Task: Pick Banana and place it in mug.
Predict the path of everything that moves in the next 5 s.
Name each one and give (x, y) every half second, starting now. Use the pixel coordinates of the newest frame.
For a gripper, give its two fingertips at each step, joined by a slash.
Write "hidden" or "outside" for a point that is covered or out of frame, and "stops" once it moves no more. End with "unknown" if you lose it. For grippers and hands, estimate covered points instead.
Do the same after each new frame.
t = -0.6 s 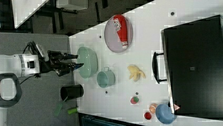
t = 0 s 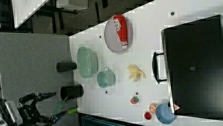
yellow peeled toy banana: (136, 73) (136, 73) (136, 73) (135, 73) (135, 73) (133, 69) (115, 71) (90, 76) (79, 78) (81, 79) (94, 78)
black two-finger gripper: (56, 94)/(67, 111) (84, 86)/(93, 97) (111, 79)/(118, 83) (131, 76)/(137, 77) (139, 77)/(145, 78) (135, 75)/(139, 75) (117, 78)/(120, 78) (94, 83)/(97, 84) (81, 85)/(85, 86) (81, 84)/(86, 85) (91, 81)/(97, 85)

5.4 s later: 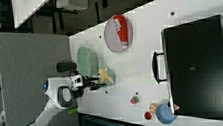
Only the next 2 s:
black two-finger gripper: (99, 79)/(106, 84) (89, 75)/(97, 83) (82, 71)/(89, 83) (74, 68)/(82, 84) (70, 66)/(78, 84)

